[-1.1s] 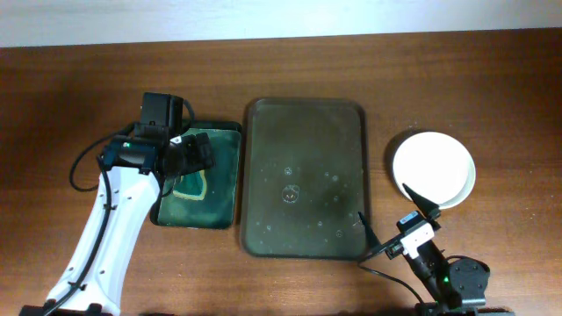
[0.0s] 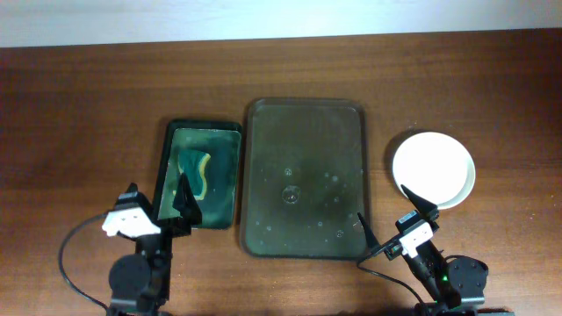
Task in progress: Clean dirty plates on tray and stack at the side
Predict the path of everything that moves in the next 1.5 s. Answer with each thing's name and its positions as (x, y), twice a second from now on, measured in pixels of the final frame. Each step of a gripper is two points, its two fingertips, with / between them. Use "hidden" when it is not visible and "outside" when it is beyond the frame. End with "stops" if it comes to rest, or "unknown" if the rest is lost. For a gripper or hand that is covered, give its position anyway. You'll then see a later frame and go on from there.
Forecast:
robot's left gripper: (138, 180)/(185, 172) (138, 204)/(182, 194) stops

